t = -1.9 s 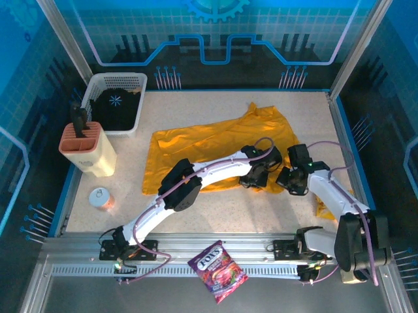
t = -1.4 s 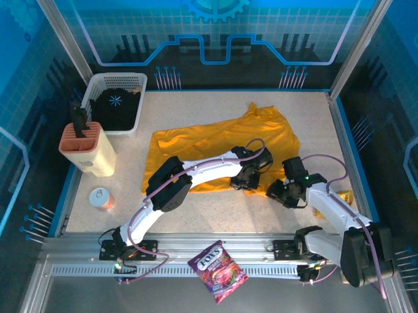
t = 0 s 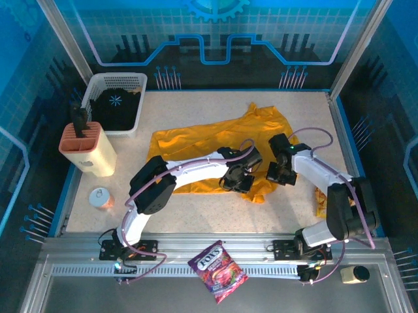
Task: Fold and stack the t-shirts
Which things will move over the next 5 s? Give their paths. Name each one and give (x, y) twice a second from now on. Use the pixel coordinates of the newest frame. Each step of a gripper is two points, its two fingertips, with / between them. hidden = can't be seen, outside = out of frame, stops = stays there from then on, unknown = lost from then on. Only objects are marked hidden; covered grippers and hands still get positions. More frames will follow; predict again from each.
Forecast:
orange t-shirt: (226, 155) (227, 158) (228, 160) (230, 161) (233, 162) (239, 165) stops
robot's left gripper: (242, 191)/(243, 191) (242, 199)/(242, 199) (234, 191)/(249, 196) (206, 162)/(221, 162) (205, 166)/(219, 166) (209, 164)/(227, 165) (169, 168)/(175, 167) (175, 170)/(180, 168) (170, 174)/(178, 171) (173, 174)/(175, 173) (174, 163)/(175, 163)
robot's right gripper: (277, 182)/(277, 182) (291, 186)/(292, 186) (276, 184)/(285, 185) (283, 166)/(289, 169) (287, 150)/(293, 153) (293, 148)/(298, 151) (283, 151)/(289, 153) (279, 164)/(285, 166) stops

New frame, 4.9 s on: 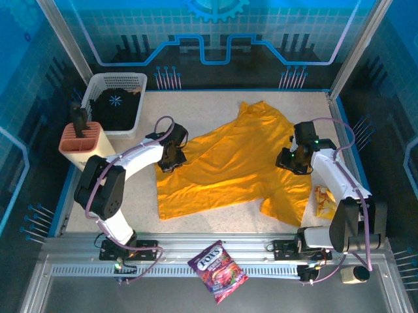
orange t-shirt: (242, 166) (239, 164) (236, 162) (233, 160) (234, 162) stops
robot's left gripper: (174, 166)/(176, 165) (161, 137)/(161, 137) (155, 129)/(155, 129) (140, 124)/(155, 114) (174, 145)/(183, 142) (178, 144)/(186, 142) (182, 135)/(196, 133) (181, 146)/(195, 144) (183, 150)/(197, 149) (183, 153)/(196, 152) (176, 155)/(191, 154)
robot's right gripper: (279, 164)/(285, 167) (279, 167)/(285, 169) (278, 170)/(285, 173) (269, 132)/(275, 135) (273, 125)/(277, 127) (286, 133)/(290, 136) (273, 113)/(279, 120) (267, 114)/(271, 120) (267, 112)/(268, 112) (256, 98)/(257, 102) (255, 91)/(258, 99)

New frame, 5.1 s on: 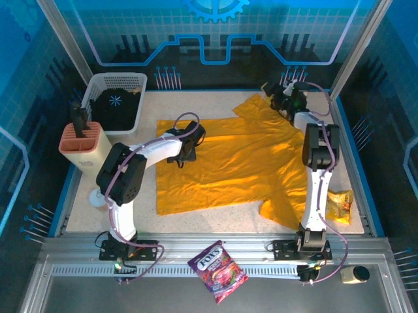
orange t-shirt: (237, 162) (237, 161) (238, 159) (239, 160) (239, 160) (239, 159) (237, 154) (236, 153) (236, 152) (237, 155) (237, 158)
robot's left gripper: (172, 157)/(187, 156) (160, 158)/(174, 154) (167, 147)/(179, 144) (164, 153)/(175, 149) (164, 143)/(176, 140) (173, 183)/(179, 182) (168, 176)/(174, 175) (166, 149)/(178, 146) (174, 140)/(183, 137) (173, 149)/(183, 147) (171, 124)/(185, 121)
robot's right gripper: (261, 88)/(264, 96) (286, 110)/(289, 113) (291, 147)/(292, 147) (302, 158)/(303, 158) (304, 157)/(306, 159) (294, 185)/(295, 186) (288, 167)/(289, 168) (285, 146)/(287, 146) (279, 131)/(280, 131) (286, 146)/(286, 146) (288, 136)/(290, 138)

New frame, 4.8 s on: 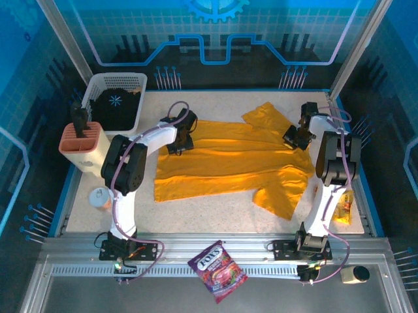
robot's left gripper: (174, 149)/(185, 147) (159, 110)/(168, 108) (164, 116)/(172, 115) (161, 120)/(172, 119) (164, 122)/(168, 122) (169, 124)/(169, 124) (174, 113)/(174, 113) stops
robot's right gripper: (286, 145)/(287, 146) (290, 132)/(292, 134) (291, 145)/(294, 146) (290, 146)/(294, 148) (289, 140)/(292, 142) (283, 114)/(292, 118) (284, 126)/(291, 127) (286, 142)/(290, 143) (290, 109)/(300, 110) (288, 114)/(296, 115) (282, 118)/(290, 119)

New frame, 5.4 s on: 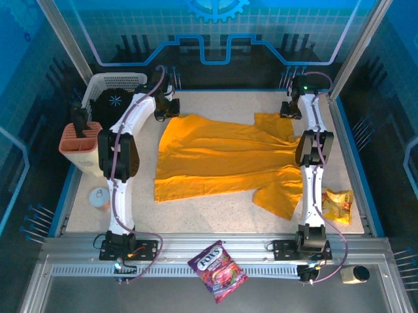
orange t-shirt: (235, 159) (235, 157) (230, 129) (235, 134) (236, 149) (229, 149) (222, 150) (221, 150) (221, 156) (221, 161) (221, 162)
robot's left gripper: (175, 115)/(176, 115) (176, 115)/(176, 115) (150, 76)/(150, 76) (99, 105)/(100, 105) (79, 100)/(80, 100) (131, 86)/(131, 86) (153, 104)/(153, 103) (152, 104)/(152, 104) (149, 112)/(149, 112) (147, 121)/(147, 121) (142, 131)/(149, 130)
robot's right gripper: (282, 117)/(290, 118) (286, 117)/(286, 117) (308, 70)/(308, 70) (375, 91)/(376, 91) (381, 71)/(383, 71) (302, 51)/(303, 51) (269, 95)/(270, 95) (272, 94)/(272, 94) (278, 115)/(279, 116) (281, 132)/(282, 132) (279, 143)/(279, 143)

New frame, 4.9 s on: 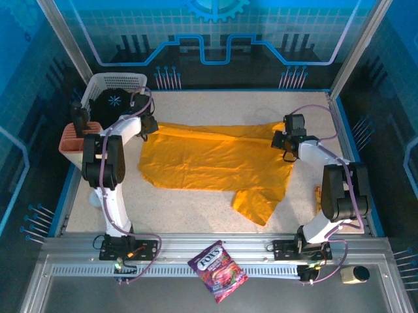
robot's left gripper: (145, 129)/(148, 128) (132, 130)/(147, 125) (134, 126)/(151, 120) (134, 127)/(152, 122) (134, 127)/(152, 122) (135, 127)/(153, 122) (135, 130)/(153, 125) (137, 131)/(154, 126) (138, 130)/(156, 124) (135, 143)/(153, 136) (135, 143)/(153, 137)
robot's right gripper: (279, 140)/(280, 140) (273, 156)/(280, 158) (258, 136)/(266, 137) (248, 135)/(255, 136) (251, 137)/(254, 137) (251, 136)/(251, 136) (242, 151)/(243, 151) (240, 135)/(244, 136) (252, 131)/(258, 132) (249, 135)/(254, 136) (251, 134)/(253, 135)

